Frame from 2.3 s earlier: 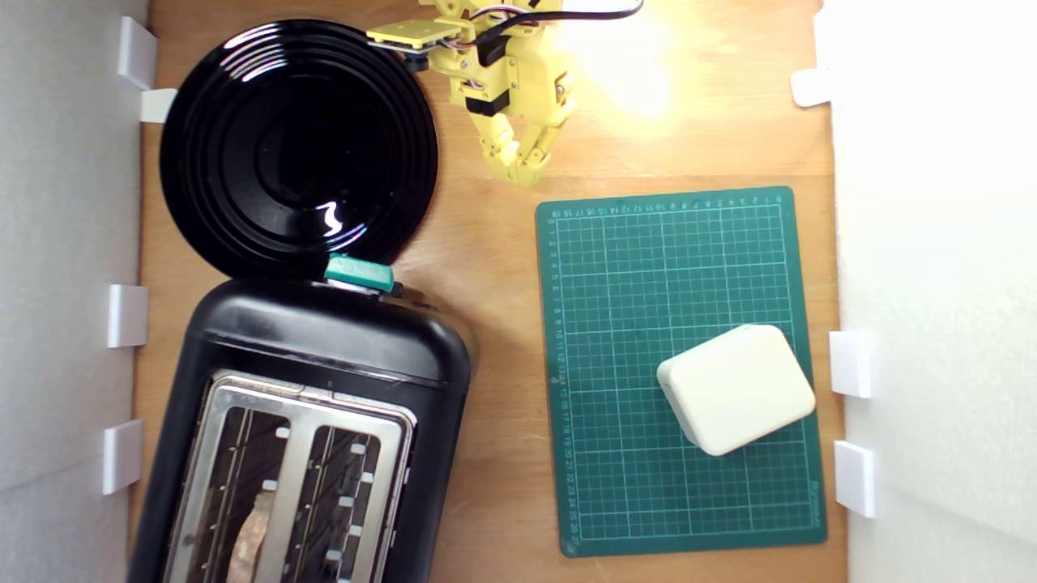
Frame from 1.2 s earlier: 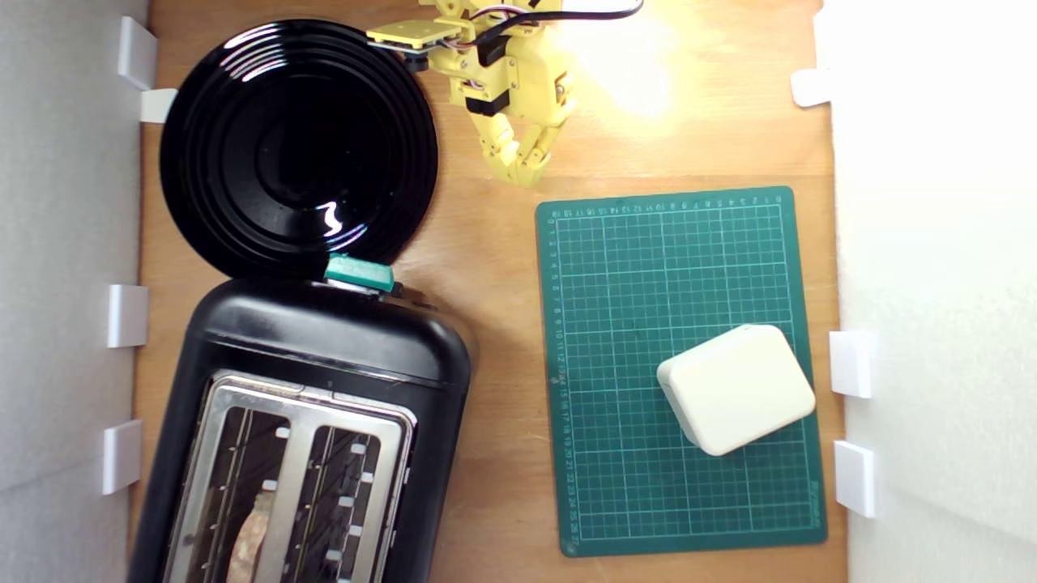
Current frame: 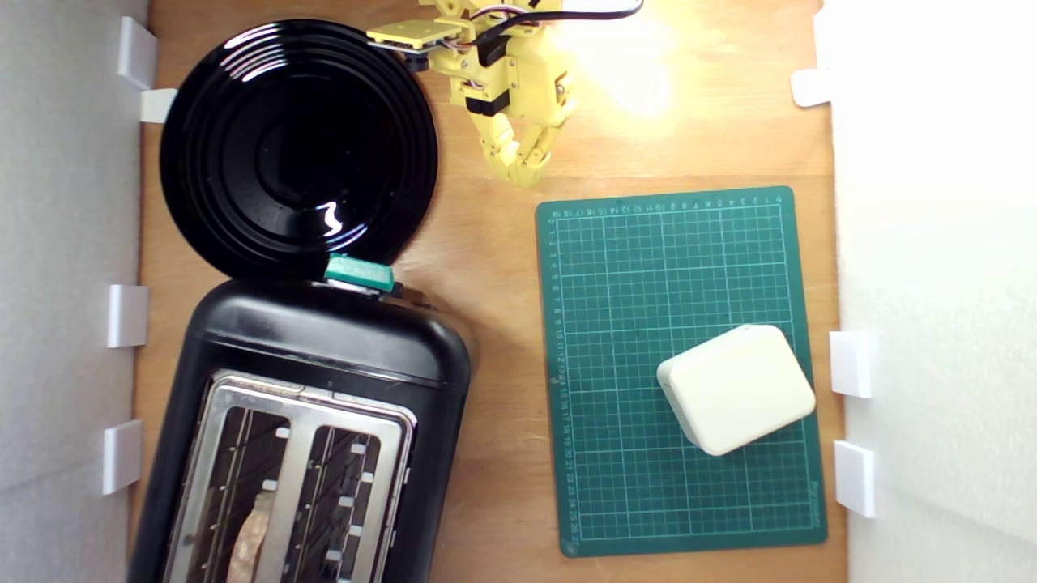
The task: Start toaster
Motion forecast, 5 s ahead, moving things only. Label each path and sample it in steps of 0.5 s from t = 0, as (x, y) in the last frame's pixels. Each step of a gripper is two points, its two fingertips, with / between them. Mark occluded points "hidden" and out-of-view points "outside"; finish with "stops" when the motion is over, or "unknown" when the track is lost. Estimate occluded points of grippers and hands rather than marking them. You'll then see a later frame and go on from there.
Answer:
yellow gripper: (514, 180)/(523, 181) (514, 180)/(523, 181) (490, 173)/(501, 175) (456, 177)/(467, 180) (419, 208)/(431, 211) (403, 243)/(417, 245) (384, 232)/(398, 235) (370, 213)/(385, 218) (347, 222)/(361, 227) (343, 244)/(357, 250) (339, 262)/(353, 267)

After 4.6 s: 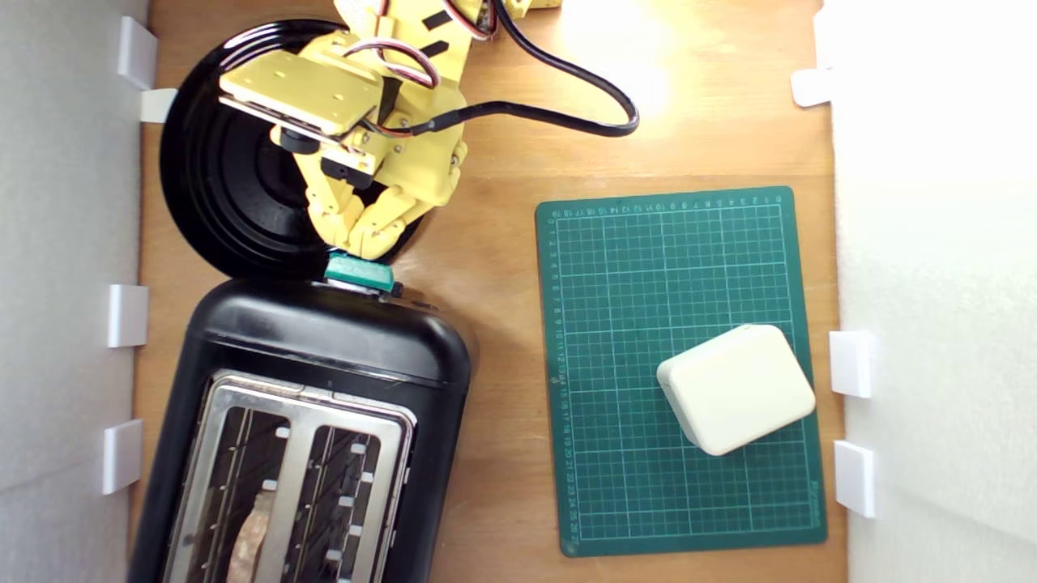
green toaster lever: (360, 272) (360, 273) (361, 275) (364, 277) hidden hidden hidden (379, 283) stops
yellow gripper: (343, 248)/(358, 254) (338, 265)/(352, 270) (339, 275)/(353, 280) (344, 281)/(359, 286) (359, 286)/(373, 289) (369, 288)/(382, 291) stops

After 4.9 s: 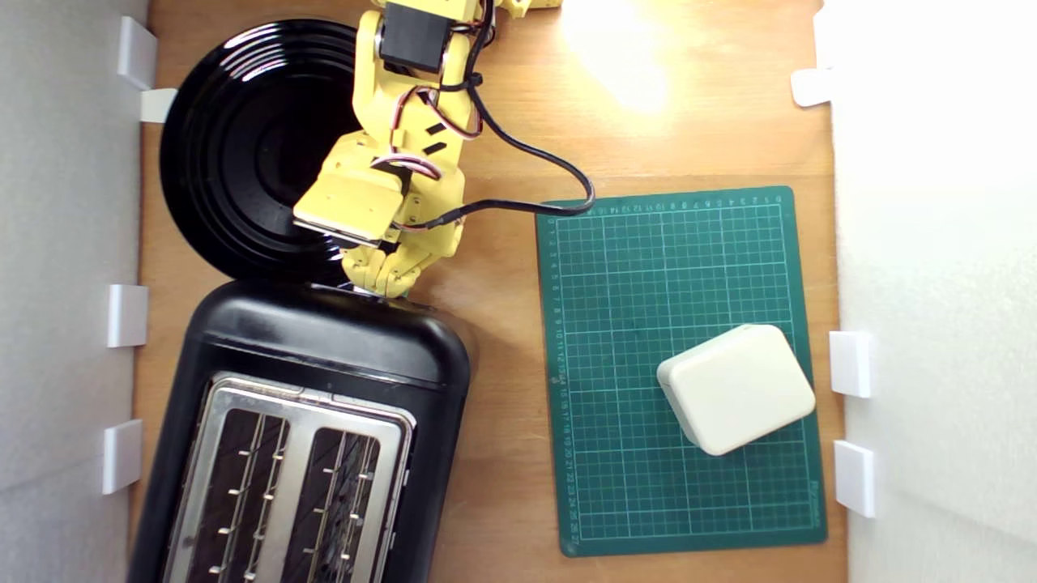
yellow gripper: (369, 290)/(382, 293) (368, 283)/(381, 286) (367, 279)/(380, 282) (361, 279)/(374, 282) (357, 285)/(371, 288) (403, 261)/(417, 264) (481, 204)/(496, 204) (506, 198)/(518, 198) (501, 198)/(514, 199) (518, 185)/(530, 186) (518, 180)/(530, 181)

